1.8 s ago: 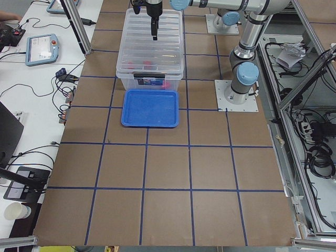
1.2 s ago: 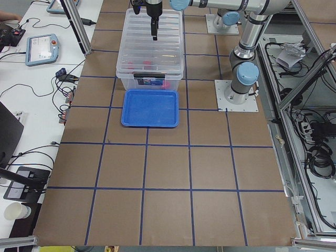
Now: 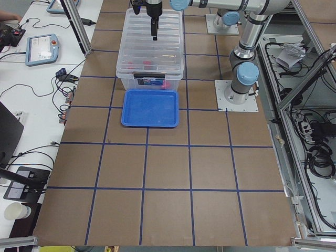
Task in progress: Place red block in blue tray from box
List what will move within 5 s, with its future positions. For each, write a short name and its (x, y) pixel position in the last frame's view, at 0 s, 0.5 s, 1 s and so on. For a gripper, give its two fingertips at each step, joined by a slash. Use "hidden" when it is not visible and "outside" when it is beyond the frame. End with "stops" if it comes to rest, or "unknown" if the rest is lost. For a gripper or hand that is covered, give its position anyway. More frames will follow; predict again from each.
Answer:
clear plastic box lid: (152, 41) (152, 41) (152, 37) (152, 32) (152, 26) (153, 22) stops
black two-finger gripper: (155, 40)/(155, 37) (155, 40)/(155, 37) (155, 40)/(155, 37) (155, 40)/(155, 37) (155, 40)/(155, 37) (154, 41)/(154, 38) (153, 43)/(153, 40) (151, 53)/(150, 49) (148, 63)/(148, 59) (147, 69)/(147, 65) (146, 74)/(147, 70)

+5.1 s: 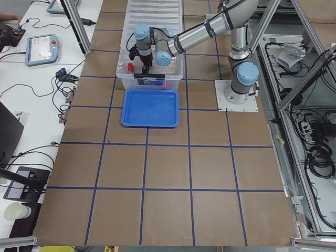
clear plastic box lid: (153, 22) (153, 22) (153, 22) (153, 22) (153, 22) (153, 22) (153, 22) (153, 22) (153, 24) (152, 30) (152, 36)
red block: hidden hidden hidden hidden (140, 58) (139, 68) (139, 83) (140, 97) (141, 105) (142, 108) (142, 109)
black two-finger gripper: (145, 75)/(146, 71) (149, 77)/(150, 73) (149, 74)/(150, 70) (146, 69)/(146, 65) (143, 63)/(143, 59) (141, 71)/(141, 67) (140, 87)/(141, 83) (140, 101)/(141, 97) (139, 103)/(142, 98) (136, 91)/(140, 85) (139, 68)/(144, 59)

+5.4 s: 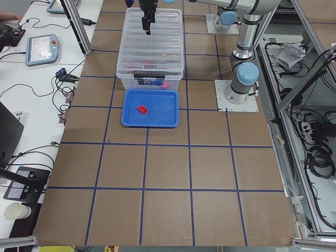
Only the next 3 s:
black two-finger gripper: (148, 35)/(152, 24) (151, 38)/(154, 28) (151, 39)/(153, 32) (152, 40)/(152, 36) stops

